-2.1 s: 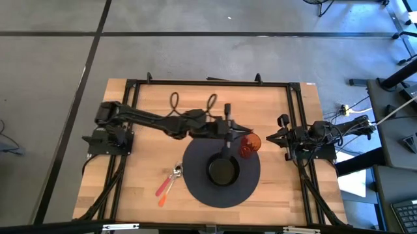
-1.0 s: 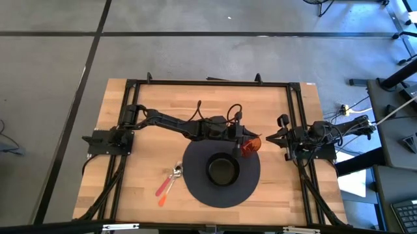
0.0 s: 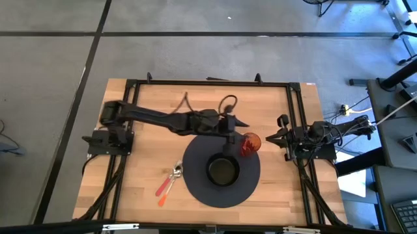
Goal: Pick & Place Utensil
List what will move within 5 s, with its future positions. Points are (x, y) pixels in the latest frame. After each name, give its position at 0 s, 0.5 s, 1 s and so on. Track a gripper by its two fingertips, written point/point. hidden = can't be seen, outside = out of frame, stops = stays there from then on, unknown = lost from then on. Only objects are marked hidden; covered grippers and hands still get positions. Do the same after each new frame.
pink-handled fork: (168, 179) (168, 179) (168, 179) (168, 179) (168, 179) (168, 179) (168, 179) (167, 177) (166, 175) (162, 172) hidden
robot's left gripper: (249, 126)/(249, 135) (223, 126)/(224, 132) (191, 148)/(191, 148) (172, 166)/(172, 168) (165, 166)/(167, 171) (168, 173)/(170, 179) (168, 176)/(170, 181) (164, 172)/(167, 177) (159, 168)/(161, 172) (160, 167)/(161, 168) (165, 161)/(165, 162)

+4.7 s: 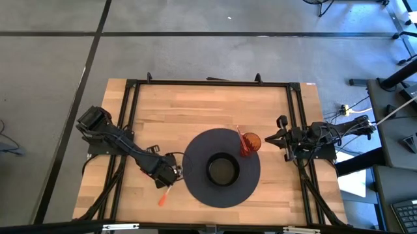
pink-handled fork: (161, 170) hidden hidden (216, 157) (218, 157) (219, 160) (221, 162) stops
robot's left gripper: (161, 166)/(162, 167) (172, 157)/(172, 158) (204, 156)/(203, 157) (218, 154)/(217, 155) (220, 156)/(218, 156) (219, 159)/(218, 159) (221, 159)/(217, 160) (200, 149)/(199, 152) (187, 151)/(187, 151) (173, 157)/(173, 157) (172, 172)/(172, 173)

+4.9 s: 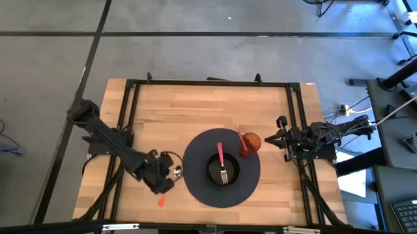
orange-handled spoon: (170, 186) (170, 186) (170, 186) (170, 186) (166, 179) hidden (196, 163) (215, 161) (216, 163) stops
robot's left gripper: (170, 171)/(170, 171) (172, 174)/(174, 178) (170, 178)/(174, 186) (172, 177)/(175, 184) (170, 178)/(171, 181) (172, 176)/(172, 177) (205, 164)/(205, 164) (219, 164)/(219, 164) (222, 166)/(222, 166) stops

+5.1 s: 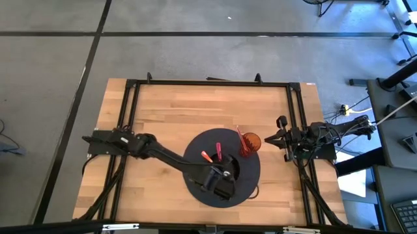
robot's left gripper: (220, 165)/(218, 167) (208, 159)/(208, 160) (173, 133)/(173, 133) (167, 131)/(167, 131) (168, 136)/(168, 136) (166, 137)/(166, 137) (162, 137)/(162, 137) (164, 143)/(164, 143) (164, 142)/(164, 142) (164, 142)/(164, 143) (167, 134)/(167, 134)

